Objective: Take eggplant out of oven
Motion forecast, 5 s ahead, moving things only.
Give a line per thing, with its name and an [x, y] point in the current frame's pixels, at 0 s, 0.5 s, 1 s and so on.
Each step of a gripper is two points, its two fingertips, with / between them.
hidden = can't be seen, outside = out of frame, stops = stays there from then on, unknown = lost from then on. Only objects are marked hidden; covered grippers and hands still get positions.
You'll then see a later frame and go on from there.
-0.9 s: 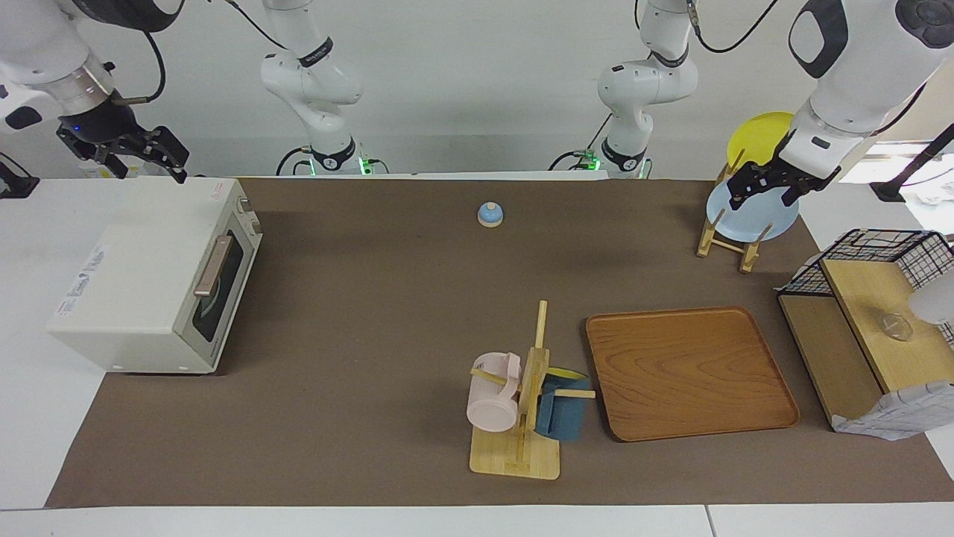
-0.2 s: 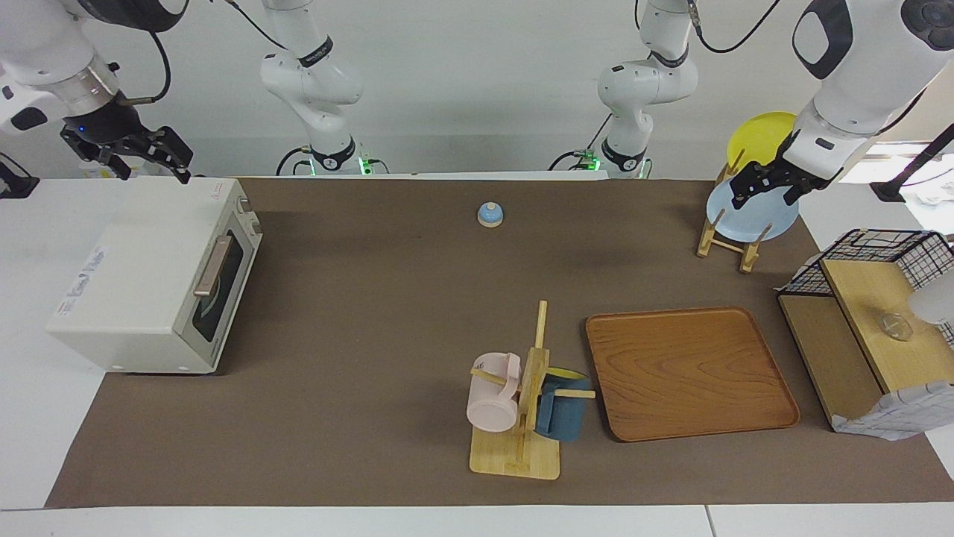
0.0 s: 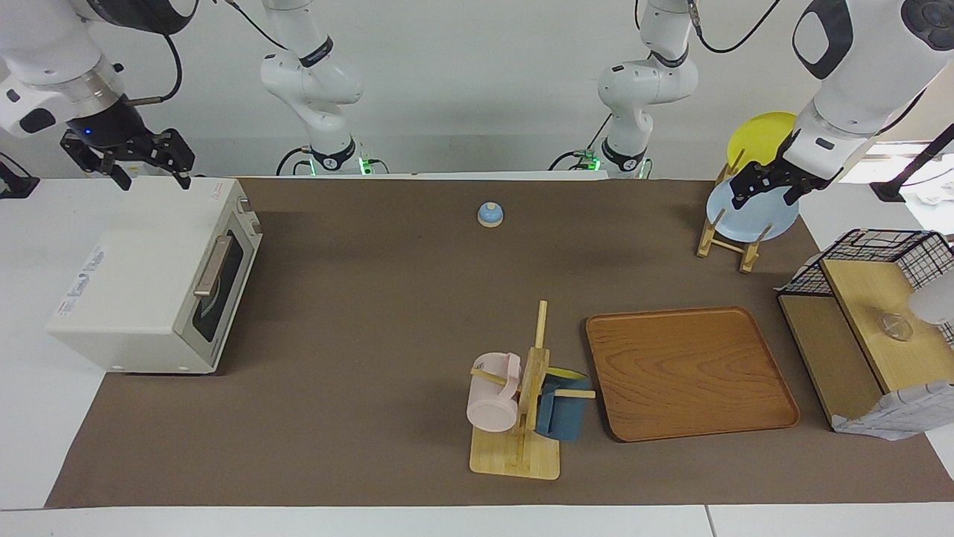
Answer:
toaster oven door: [221, 283] [221, 283] [221, 283] [221, 283] [233, 289] [257, 300] [271, 307] stops
green plate: hidden hidden hidden hidden hidden [208, 298] [212, 299] [219, 302] [221, 303] [219, 303] [264, 295]
dark purple eggplant: hidden hidden hidden hidden hidden [221, 294] [235, 295] [242, 299] [243, 300] [240, 301] [254, 297]
robot's right gripper: [130, 187]/[185, 185] [188, 214]/[197, 213] [200, 245]/[201, 245] [208, 266]/[208, 266] [230, 272]/[231, 272] [300, 314]/[300, 314] [294, 321]/[312, 318] [275, 290]/[296, 288] [255, 287]/[276, 286] [256, 288]/[267, 287] [305, 279]/[306, 279]

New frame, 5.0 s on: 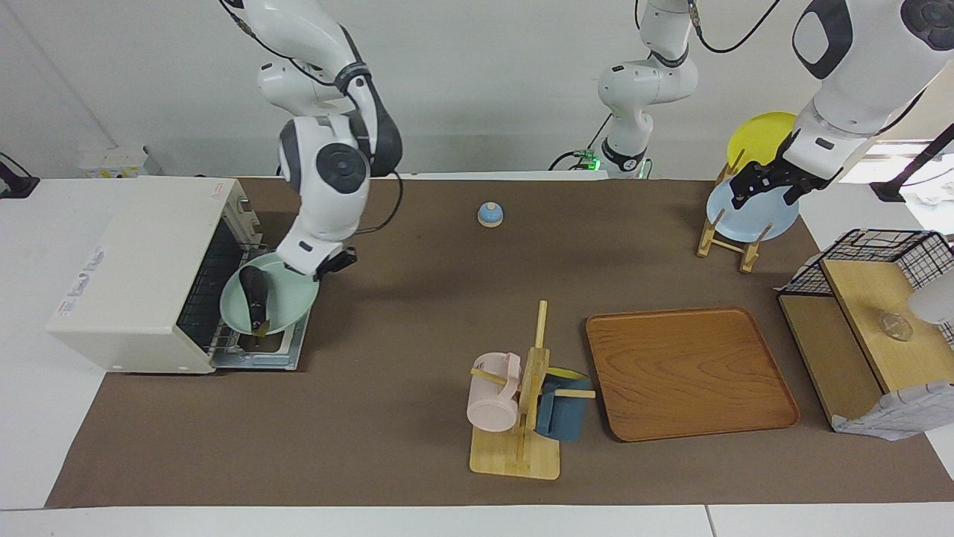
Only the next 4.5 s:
toaster oven door: [273, 309] [273, 309] [273, 309] [273, 309] [273, 309] [273, 309] [273, 309] [269, 306] [247, 296] [221, 283]
green plate: [268, 294] [413, 272] [494, 287] stops
dark purple eggplant: [255, 297] [385, 273] [471, 281] [475, 286] [475, 286] [475, 286] [477, 287] [497, 293] [577, 307] [680, 349]
robot's left gripper: [736, 205]/[784, 200] [738, 204]/[786, 199] [767, 203]/[811, 193] [702, 214]/[744, 210] [527, 260]/[565, 257] [472, 276]/[508, 274] [461, 276]/[493, 274] [474, 283]/[490, 280] [552, 290]/[568, 285] [665, 343]/[682, 337]
robot's right gripper: [316, 277]/[317, 277] [462, 269]/[462, 269] [530, 289]/[532, 289] [451, 315]/[482, 320] [386, 317]/[391, 317] [341, 321]/[344, 321] [323, 321]/[326, 320] [307, 317]/[311, 316] [266, 291]/[270, 290] [207, 249]/[221, 247]

